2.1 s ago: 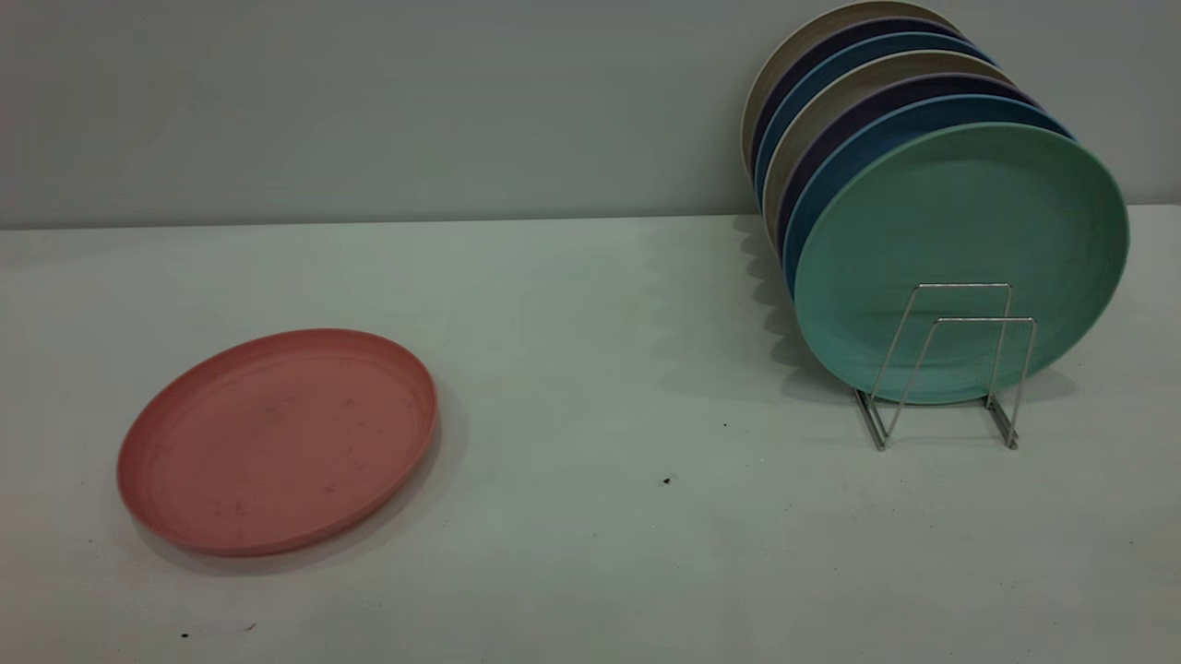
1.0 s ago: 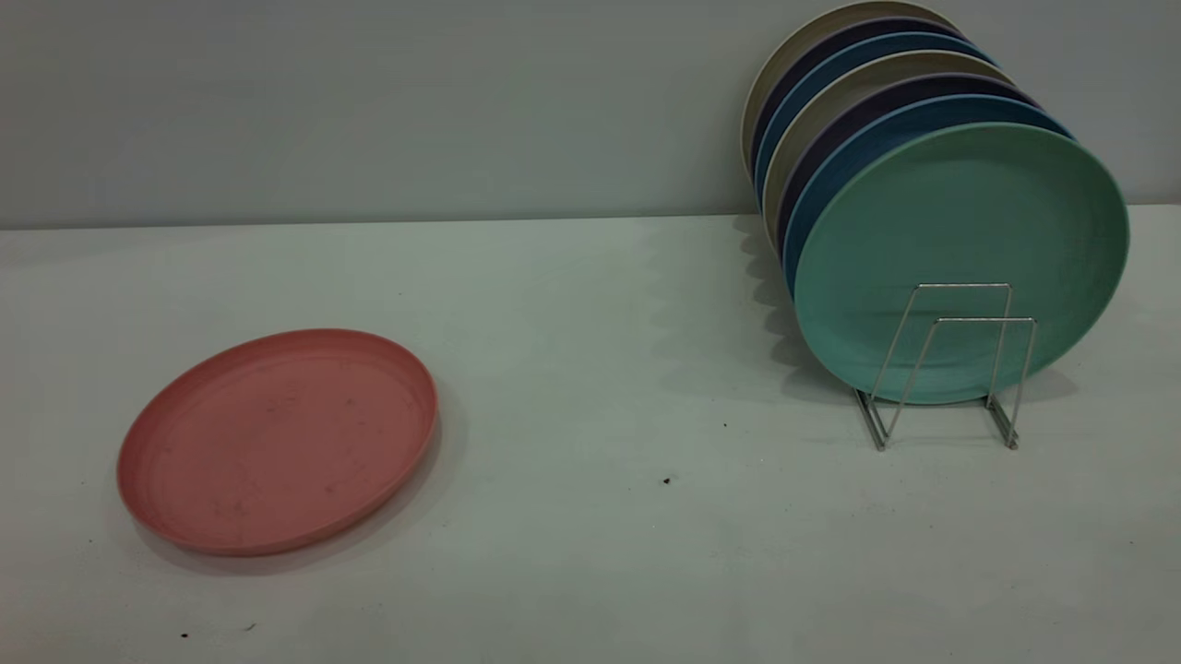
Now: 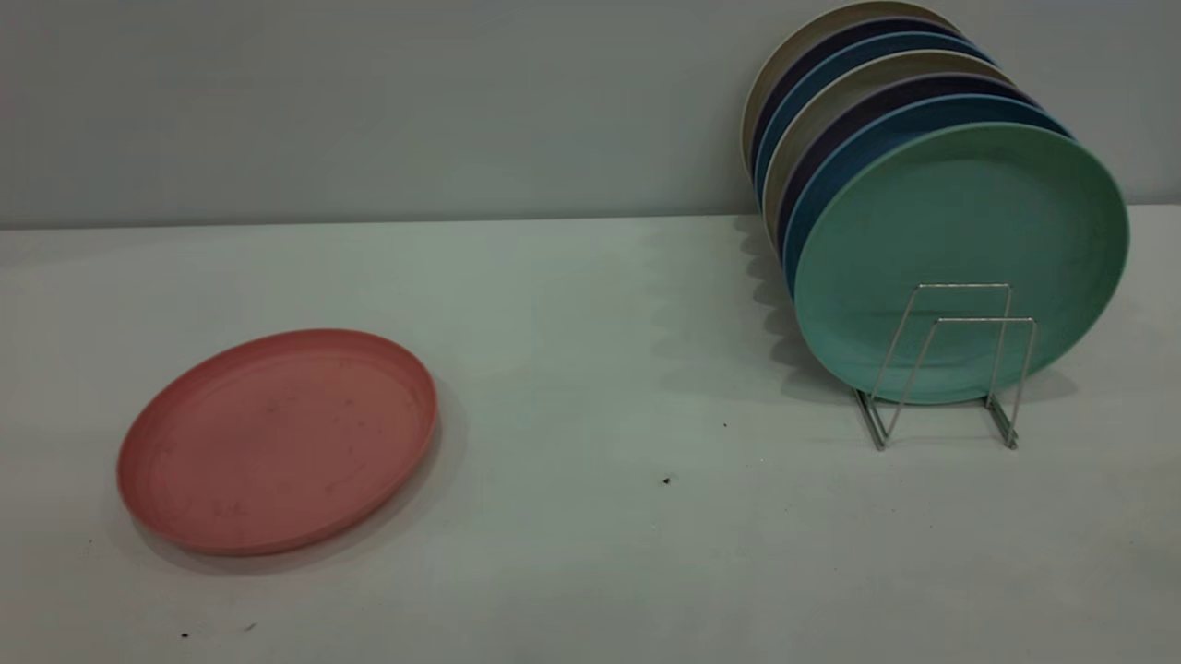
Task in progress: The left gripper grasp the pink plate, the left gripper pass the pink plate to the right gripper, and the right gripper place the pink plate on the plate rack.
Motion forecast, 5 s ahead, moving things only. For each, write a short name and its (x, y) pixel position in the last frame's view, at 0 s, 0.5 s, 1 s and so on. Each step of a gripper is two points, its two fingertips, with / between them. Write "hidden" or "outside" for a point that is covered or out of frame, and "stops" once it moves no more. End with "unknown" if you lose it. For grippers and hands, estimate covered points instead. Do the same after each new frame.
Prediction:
pink plate: (279, 441) (279, 441) (279, 441) (279, 441) (279, 441) (281, 439) (306, 441) (344, 411) (403, 324) (526, 283) (627, 292)
robot's left gripper: outside outside outside (90, 454)/(153, 414) (107, 518)/(168, 475) (131, 522)/(188, 480) (163, 494)/(192, 471) (183, 460)/(184, 459) (257, 356)/(258, 356) (385, 308)/(386, 307) (471, 304)/(472, 303)
robot's right gripper: outside outside outside (1170, 166)/outside (1170, 165)/outside (1170, 164)/outside (1167, 157)/outside (1139, 179)/outside (1022, 181)/(1076, 202) (900, 187)/(943, 211) (856, 253)/(895, 277)

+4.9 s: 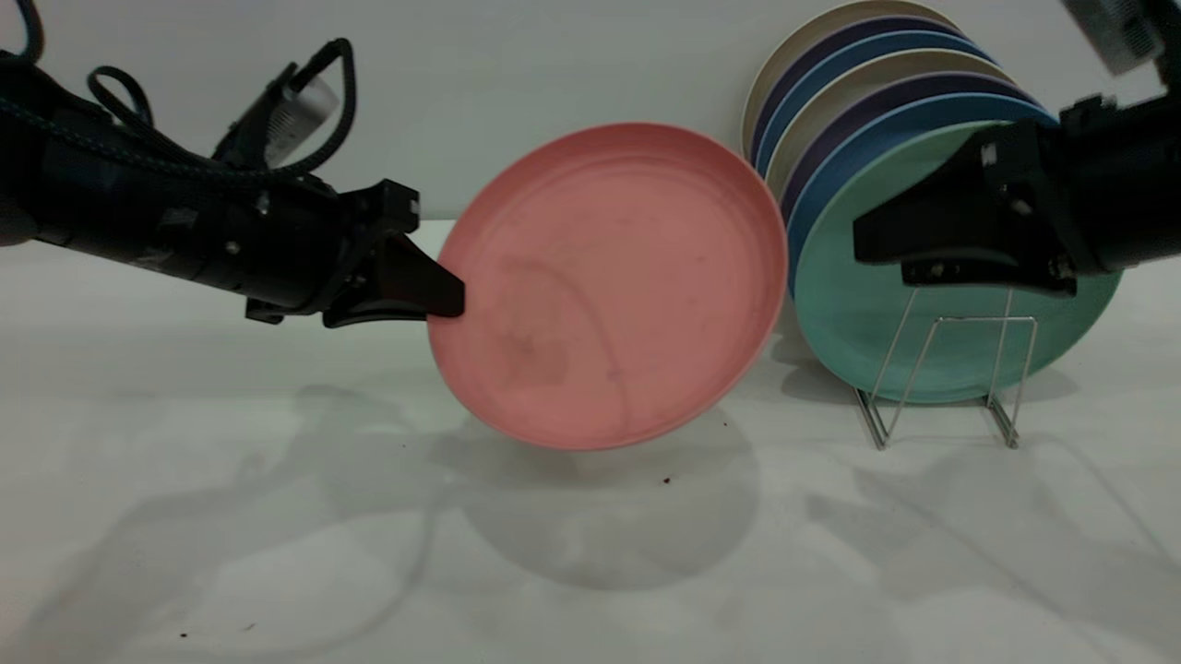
pink plate: (607, 286) (690, 312) (739, 310) (809, 346) (884, 290) (959, 207) (1024, 151) (1015, 118) (1013, 144) (1004, 148) (1006, 161)
robot's left gripper: (456, 301)/(457, 300) (526, 319)/(527, 319) (567, 317)/(568, 316) (492, 322)/(525, 304) (294, 360)/(347, 330) (259, 361)/(312, 334) stops
robot's right gripper: (862, 243)/(902, 266) (808, 272)/(847, 292) (828, 284)/(839, 289) (865, 313)/(875, 314) (1003, 250)/(1008, 239) (1060, 134)/(1061, 118) (1083, 63)/(1083, 46) (1082, 13)/outside (1060, 54)/(1059, 40) stops

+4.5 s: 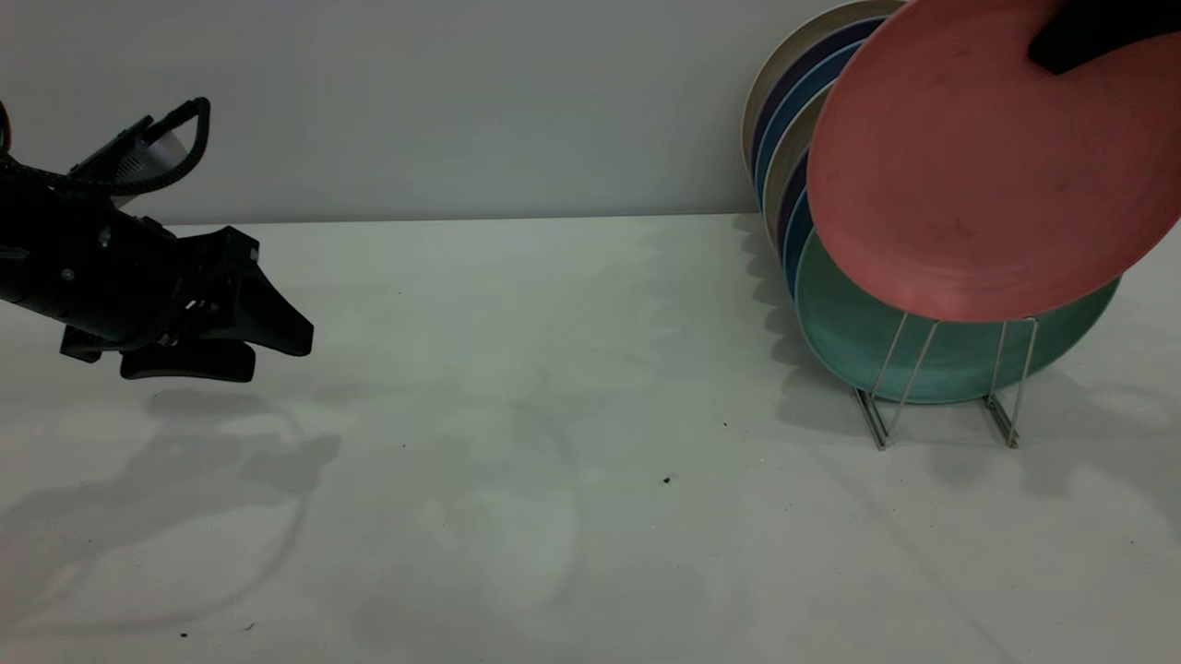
pink plate: (1004, 148) (1006, 160) (1009, 173) (1011, 186) (1010, 189) (1005, 196) (1001, 204) (997, 211) (981, 300) stops
robot's left gripper: (252, 362)/(306, 336) (251, 362)/(306, 337) (245, 362)/(300, 337) (245, 362)/(300, 338) (244, 362)/(299, 338) (244, 362)/(299, 337) (244, 362)/(299, 337) (244, 362)/(299, 337) (244, 362)/(299, 337) (237, 371)/(294, 347) (72, 429)/(148, 422)
robot's right gripper: (1047, 60)/(1046, 48) (1053, 57)/(1051, 43) (1056, 67)/(1054, 53) (1043, 110)/(1041, 98) (1041, 116)/(1039, 103) (1039, 133)/(1035, 113) (1038, 146)/(1032, 123) (1038, 157)/(1030, 132) (1039, 167)/(1029, 131) (1038, 112)/(1054, 94) (1172, 162)/outside

